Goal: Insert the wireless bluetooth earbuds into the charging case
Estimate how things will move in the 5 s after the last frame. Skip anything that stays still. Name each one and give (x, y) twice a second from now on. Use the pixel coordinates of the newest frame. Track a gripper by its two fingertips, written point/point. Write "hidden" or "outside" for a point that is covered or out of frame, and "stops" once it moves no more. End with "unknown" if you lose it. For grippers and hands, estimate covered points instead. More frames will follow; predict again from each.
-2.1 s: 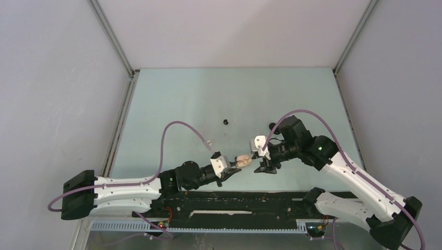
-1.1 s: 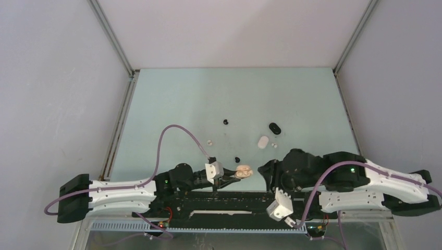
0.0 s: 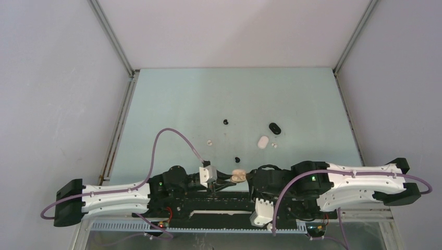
pink earbud charging case: (238, 175) (238, 177) (238, 177) (238, 177) hidden hidden hidden hidden (226, 145) (200, 128) (191, 122)
robot's left gripper: (236, 181)/(236, 182) (236, 182)/(236, 183) (236, 183)/(236, 183) (236, 181)/(236, 182) (235, 178)/(235, 178) (234, 177)/(234, 177) (232, 175)/(232, 176) (232, 174)/(232, 174) (228, 137)/(229, 137) (195, 123)/(195, 123) (196, 128)/(196, 128)
robot's right gripper: (254, 179)/(246, 177) (249, 179)/(244, 177) (248, 179)/(245, 178) (247, 180)/(245, 178) (244, 177)/(243, 174) (235, 176)/(234, 172) (230, 177)/(227, 169) (254, 142)/(253, 128) (283, 139)/(291, 129) (278, 137)/(290, 125) (275, 142)/(286, 128)

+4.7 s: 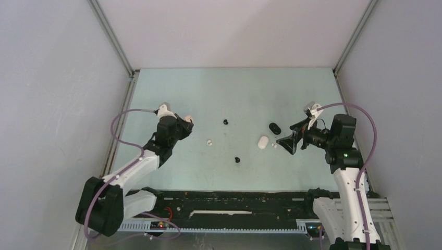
pink earbud charging case: (188, 120) (193, 124) (196, 127) (195, 129) (195, 129) (195, 129) (195, 129) (195, 129) (195, 129) (195, 129) hidden
robot's left gripper: (191, 125)/(191, 125) (198, 130)/(199, 129) (197, 132)/(200, 129) (196, 129)/(201, 127) (201, 130)/(208, 131) (183, 136)/(194, 139) (189, 129)/(199, 131) (188, 130)/(198, 133) (190, 131)/(199, 134) (191, 132)/(200, 134) (197, 131)/(206, 134)
robot's right gripper: (277, 140)/(289, 127) (273, 143)/(285, 129) (274, 143)/(286, 129) (274, 143)/(286, 129) (277, 141)/(290, 130) (278, 143)/(290, 132) (268, 125)/(275, 120) (263, 130)/(271, 122) (271, 130)/(280, 122) (270, 132)/(277, 126) (266, 126)/(271, 121)

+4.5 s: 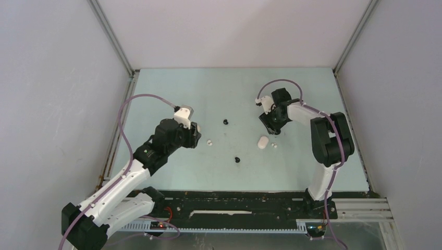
black earbud charging case: (275, 128) (268, 124) (248, 143) (249, 144) (249, 144) (248, 149) (244, 161) (245, 163) stops
robot's left gripper: (191, 132)/(200, 135) (198, 131)/(207, 133) (226, 128)/(232, 129) (243, 137)/(248, 137) (248, 142)/(252, 142) (248, 145)/(251, 145) (240, 160)/(241, 163) (241, 161)/(241, 165) (241, 162)/(242, 166) (242, 168)/(244, 176) (244, 170)/(246, 174)
robot's right gripper: (270, 132)/(277, 126) (264, 126)/(268, 121) (248, 148)/(249, 139) (249, 149)/(249, 140) (250, 149)/(250, 140) (251, 152)/(252, 137) (253, 166)/(251, 154) (250, 172)/(246, 160) (247, 168)/(246, 163) (250, 168)/(249, 163) (250, 170)/(249, 166)

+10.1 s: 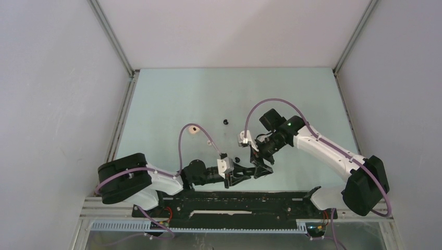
robot's right gripper: (254, 177)/(250, 163) (254, 173)/(252, 160) (254, 168)/(253, 155) (260, 160)/(259, 146) (255, 172)/(252, 162) (255, 173)/(253, 163) (255, 171)/(254, 166) (255, 170)/(254, 165) (255, 169)/(255, 165) (257, 168)/(256, 160) (259, 163)/(258, 154)

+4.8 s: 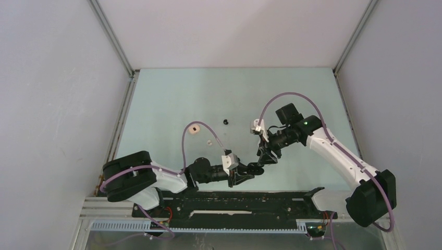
black earbud charging case: (255, 169) (253, 169) (248, 167) (243, 164) stops
robot's left gripper: (254, 172)/(255, 176) (252, 172)/(253, 176) (241, 165)/(243, 169) stops
robot's right gripper: (257, 164)/(257, 155) (263, 156)/(264, 146) (269, 143)/(273, 138) (276, 141)/(280, 137) (276, 142)/(280, 139) (275, 143)/(279, 140) (273, 146)/(277, 143) (275, 144)/(279, 141) (276, 143)/(279, 140) (274, 145)/(278, 142) (274, 145)/(276, 144)

